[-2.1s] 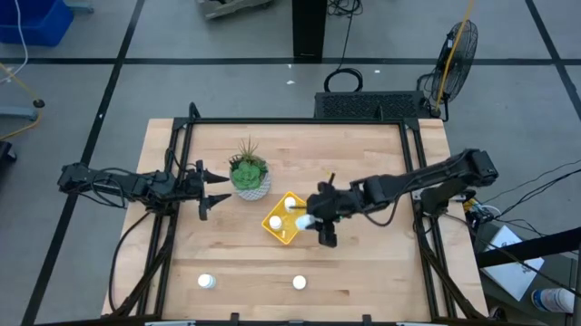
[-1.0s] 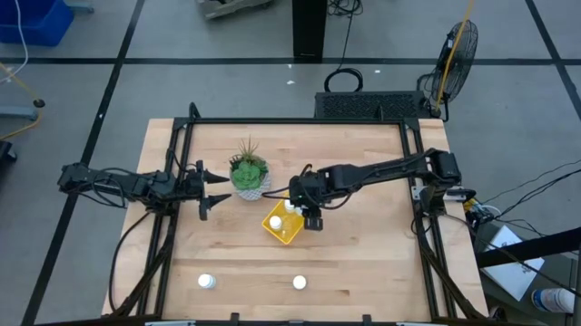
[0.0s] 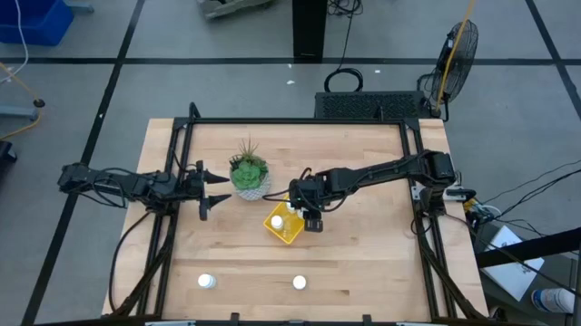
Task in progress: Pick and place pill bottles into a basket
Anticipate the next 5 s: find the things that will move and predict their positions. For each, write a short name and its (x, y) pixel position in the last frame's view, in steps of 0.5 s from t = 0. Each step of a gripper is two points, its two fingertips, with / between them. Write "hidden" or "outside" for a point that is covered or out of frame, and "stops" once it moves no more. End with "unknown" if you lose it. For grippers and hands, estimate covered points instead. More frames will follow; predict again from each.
white pill bottle: (277, 223) (287, 221) (290, 220) stops
robot's left gripper: (230, 180)/(232, 195) (230, 180)/(232, 195) (230, 180)/(232, 195) (230, 181)/(232, 195) (230, 181)/(232, 196) (233, 199)/(230, 212) (227, 227)/(225, 243) (203, 273)/(204, 290) (202, 272)/(204, 289) (205, 270)/(207, 286) (207, 270)/(209, 287)
robot's right gripper: (304, 215)/(305, 206) (304, 218)/(304, 210) (303, 218)/(304, 209) (300, 218)/(303, 202) (298, 220)/(301, 204) (300, 234)/(299, 215) (303, 221)/(305, 201) stops

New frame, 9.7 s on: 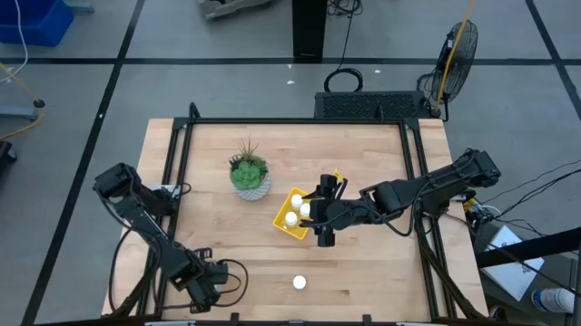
yellow basket: (298, 214) (298, 214) (298, 214) (298, 214) (298, 214) (298, 214) (297, 214) (292, 215) (288, 218) stops
white pill bottle: (297, 202) (297, 202) (297, 202) (297, 202) (297, 202) hidden hidden hidden hidden hidden (286, 206)
robot's left gripper: (212, 279)/(211, 291) (221, 261)/(220, 273) (252, 223)/(250, 235) (279, 210)/(275, 221) (288, 212)/(284, 222) (288, 215)/(283, 225) (283, 215)/(279, 224) (281, 218)/(276, 227) (279, 220)/(275, 229) (283, 211)/(277, 232) (288, 201)/(283, 224)
robot's right gripper: (301, 219)/(302, 199) (301, 218)/(302, 198) (301, 218)/(303, 198) (314, 188)/(320, 166) (320, 179)/(327, 157) stops

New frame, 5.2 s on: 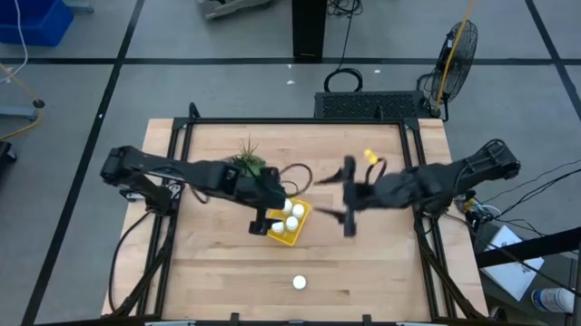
robot's left gripper: (286, 193)/(282, 218) (277, 181)/(273, 208) (258, 182)/(252, 209) (230, 168)/(230, 192) stops
robot's right gripper: (314, 206)/(315, 183) (309, 248)/(308, 226) (310, 251)/(310, 232) (305, 242)/(306, 223) (302, 247)/(302, 229) (303, 263)/(302, 248) (304, 275)/(303, 261) (304, 286)/(302, 270) (303, 289)/(301, 271) stops

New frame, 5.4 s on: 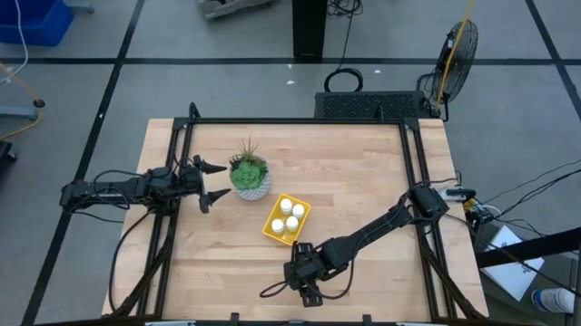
white pill bottle: hidden hidden (294, 289) (292, 274) (289, 255) (286, 236) stops
robot's right gripper: (299, 290)/(297, 272) (298, 290)/(296, 273) (294, 290)/(293, 280) (290, 271)/(288, 260) (288, 232)/(288, 221) (283, 233)/(282, 223) (286, 237)/(286, 227) stops

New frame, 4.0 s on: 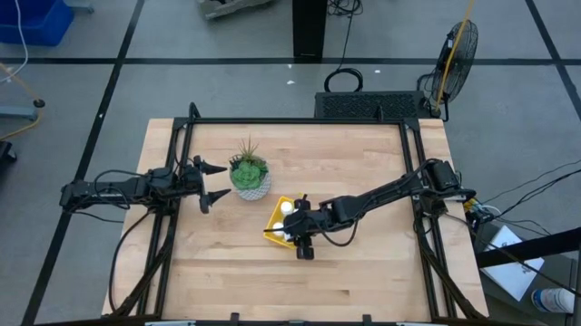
robot's left gripper: (227, 169)/(231, 189) (227, 169)/(231, 189) (227, 169)/(231, 189) (227, 169)/(231, 189) (227, 169)/(231, 189) (227, 169)/(231, 189) (227, 169)/(231, 189) (227, 169)/(231, 189) (227, 169)/(231, 189) (227, 168)/(231, 189) (231, 187)/(228, 208)
robot's right gripper: (287, 239)/(287, 230) (287, 240)/(287, 231) (286, 240)/(285, 231) (286, 241)/(286, 232) (286, 241)/(287, 232) (284, 247)/(284, 237) (282, 249)/(281, 235) (284, 236)/(283, 221) (339, 223)/(336, 205) (370, 209)/(369, 193) (373, 213)/(371, 197)

